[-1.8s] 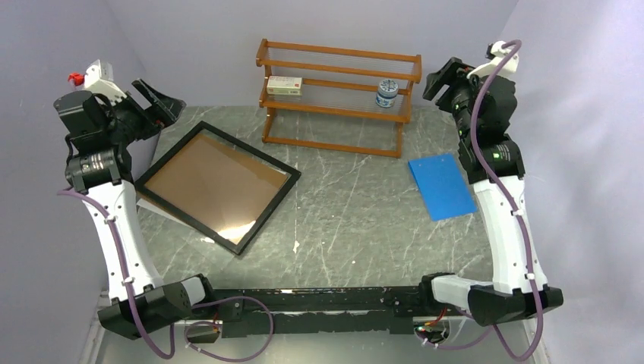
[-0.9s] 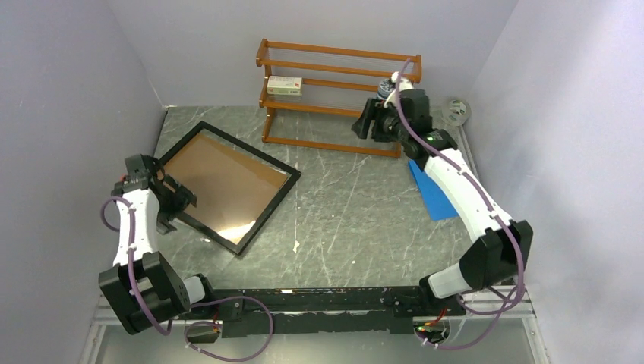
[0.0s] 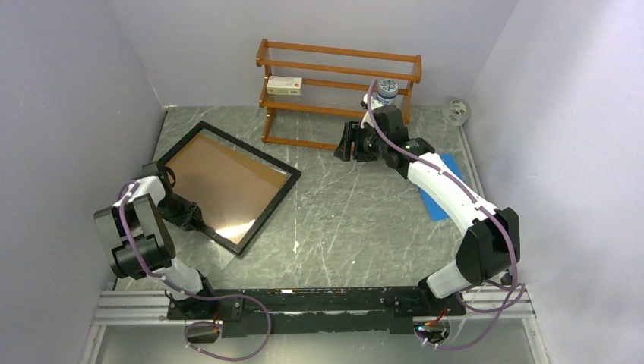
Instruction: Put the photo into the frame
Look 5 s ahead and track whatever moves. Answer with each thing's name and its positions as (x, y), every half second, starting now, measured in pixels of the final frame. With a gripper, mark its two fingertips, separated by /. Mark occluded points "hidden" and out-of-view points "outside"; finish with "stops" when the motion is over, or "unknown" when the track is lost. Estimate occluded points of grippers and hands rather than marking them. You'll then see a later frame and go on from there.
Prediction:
wooden picture frame with black front: (218, 183) (217, 182) (216, 169) (222, 165) (224, 165) (224, 171) (226, 181) (235, 185) (245, 181) stops
robot's left gripper: (197, 229)/(202, 222) (194, 229)/(197, 225) (183, 217)/(188, 213) (188, 211)/(193, 207) (191, 214)/(195, 210) (189, 215)/(194, 211) (183, 217)/(202, 199) (177, 213)/(200, 191) (185, 192)/(202, 171) (203, 166)/(205, 160) (200, 164)/(202, 159)
robot's right gripper: (336, 153)/(352, 153) (333, 155)/(349, 155) (288, 181)/(306, 176) (226, 200)/(244, 188) (205, 246)/(222, 228) (210, 243)/(215, 238) (221, 243)/(226, 239) (222, 223)/(227, 219) (242, 205)/(247, 203) (259, 203)/(263, 201) (258, 198)/(276, 184)

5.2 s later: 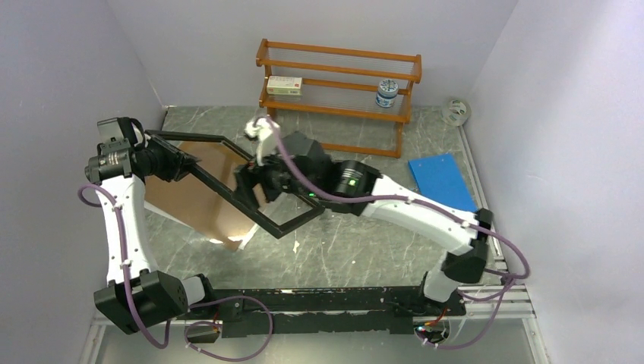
wooden picture frame with black front: (243, 177) (231, 181) (227, 183) (254, 191) (308, 190) (327, 196) (331, 202) (332, 212) (334, 217) (337, 217) (342, 213)
robot's left gripper: (196, 165)/(198, 159) (195, 169)/(197, 163) (191, 169)/(195, 160) (178, 156)/(194, 130) (187, 167)/(202, 142) (226, 198)/(240, 175) (260, 208)/(278, 191) (275, 219)/(295, 205) (282, 217)/(300, 203) (283, 216)/(297, 206) (288, 214)/(295, 210)
robot's right gripper: (234, 194)/(256, 173) (219, 207)/(235, 185) (226, 197)/(231, 190) (246, 187)/(251, 180) (317, 166)/(324, 165) (357, 181)/(363, 182) (375, 194)/(381, 196) (382, 219)/(387, 222) (380, 227)/(391, 236) (386, 217)/(403, 227) (390, 215)/(395, 218)

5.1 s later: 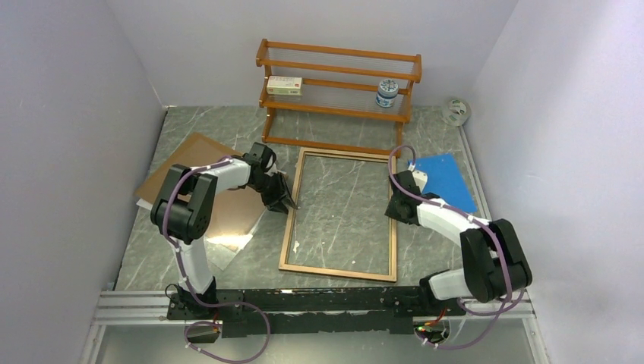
clear plastic sheet: (218, 202) (218, 202) (218, 202) (218, 202) (218, 199) (218, 198) (218, 197) (218, 195) (228, 186) (273, 171) (303, 175)
robot's left gripper: (289, 212)/(296, 208) (293, 208)/(300, 204) (278, 211)/(296, 203) (232, 210)/(250, 198) (222, 225)/(236, 213) (222, 229)/(234, 219) (223, 229)/(233, 221) (222, 230)/(232, 222) (217, 227)/(236, 210) (219, 213)/(239, 194) (238, 232)/(255, 211)
robot's right gripper: (391, 213)/(396, 215) (393, 204)/(399, 206) (387, 188)/(404, 194) (328, 174)/(342, 177) (276, 188)/(289, 187) (268, 189)/(280, 187) (270, 194)/(281, 194) (261, 199)/(269, 200) (273, 200)/(273, 200) (306, 183)/(306, 183) (328, 191)/(328, 191)

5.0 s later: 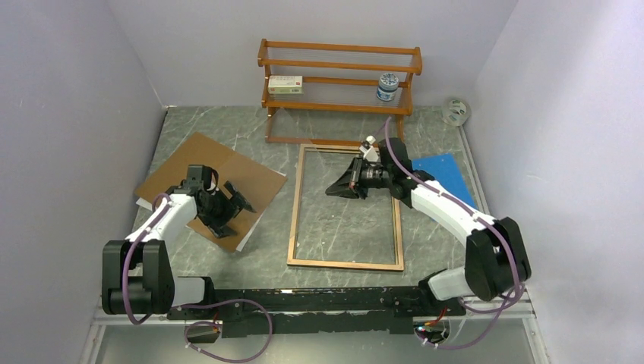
clear plastic sheet: (303, 174) (302, 191) (299, 196) (291, 150) (293, 134) (296, 133) (309, 149) (332, 183) (340, 198) (344, 202) (345, 202)
robot's left gripper: (237, 231)/(254, 211) (255, 218)/(264, 198) (258, 186)/(258, 186) (255, 145)/(255, 145) (253, 125)/(253, 125) (253, 121)/(253, 121) (256, 143)/(258, 137) (259, 195)/(272, 181) (276, 209)/(292, 200) (285, 204)/(297, 198) (288, 202)/(300, 197)
robot's right gripper: (327, 191)/(327, 191) (334, 192)/(334, 193) (343, 200)/(345, 204) (349, 195)/(362, 206) (347, 154)/(353, 165) (348, 138)/(346, 144) (348, 148)/(348, 148) (357, 186)/(357, 186) (370, 201)/(370, 201) (377, 205)/(377, 205) (379, 203)/(379, 203)

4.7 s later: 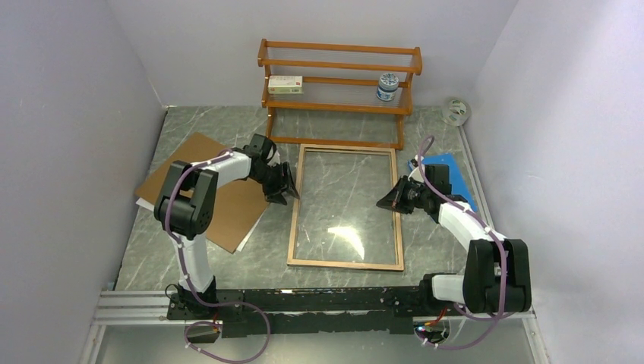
clear plastic sheet: (345, 202) (346, 202) (346, 201) (346, 198) (347, 191) (346, 185) (335, 182) (328, 184) (327, 190) (330, 198) (333, 203)
robot's left gripper: (287, 203)/(299, 198) (289, 202)/(300, 197) (289, 202)/(300, 197) (290, 202)/(300, 197) (295, 200)/(299, 198) (293, 199)/(297, 198) (278, 201)/(286, 197) (252, 194)/(266, 186) (259, 196)/(275, 184) (270, 199)/(283, 189) (280, 200)/(291, 192)
robot's right gripper: (379, 203)/(379, 203) (380, 201)/(380, 201) (380, 196)/(380, 196) (379, 194)/(379, 194) (378, 191)/(378, 191) (378, 171)/(378, 171) (363, 170)/(363, 170) (354, 172)/(354, 172) (354, 185)/(354, 185) (362, 196)/(362, 196) (366, 200)/(366, 200)

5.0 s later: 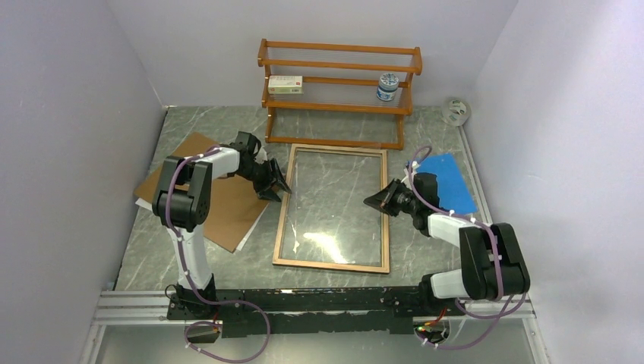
robot's left gripper: (280, 200)/(291, 192) (283, 200)/(291, 194) (283, 200)/(291, 195) (283, 200)/(291, 195) (283, 201)/(291, 195) (283, 201)/(291, 196) (283, 201)/(291, 196) (284, 201)/(291, 195) (280, 200)/(295, 192) (283, 202)/(297, 194) (266, 202)/(286, 194)
robot's right gripper: (366, 200)/(366, 200) (367, 203)/(367, 203) (368, 203)/(368, 203) (367, 202)/(367, 202) (367, 200)/(367, 200) (367, 200)/(368, 201) (367, 198)/(367, 198) (364, 196)/(372, 200) (375, 183)/(395, 191) (379, 195)/(400, 204) (356, 185)/(375, 193)

